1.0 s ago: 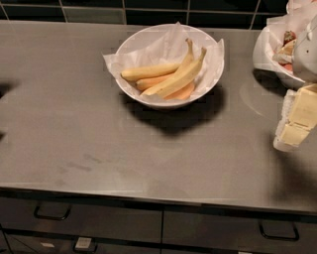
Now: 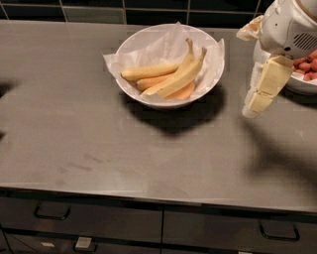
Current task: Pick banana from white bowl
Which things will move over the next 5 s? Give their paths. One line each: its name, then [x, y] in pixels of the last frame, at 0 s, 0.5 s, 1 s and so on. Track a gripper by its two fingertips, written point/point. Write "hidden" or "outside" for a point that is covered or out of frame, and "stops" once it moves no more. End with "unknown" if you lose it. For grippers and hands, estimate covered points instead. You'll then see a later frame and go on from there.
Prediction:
robot gripper: [238, 35]/[248, 115] [213, 28]/[227, 101] [205, 27]/[220, 100] [183, 30]/[203, 97] [182, 40]/[196, 90] [175, 49]/[187, 84] [161, 47]/[179, 87] [153, 56]/[172, 94] [147, 67]/[169, 100] [148, 75]/[168, 101] [150, 85]/[162, 99]

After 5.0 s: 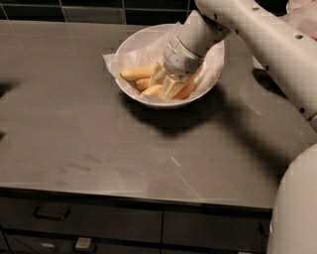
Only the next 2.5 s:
yellow banana: [176, 81] [183, 75] [191, 65] [200, 63] [207, 76] [211, 87]
robot gripper: [150, 85]/[162, 99] [157, 73]/[164, 91] [166, 54]/[170, 74] [178, 44]/[179, 66] [189, 53]/[188, 71] [196, 62]/[194, 75]

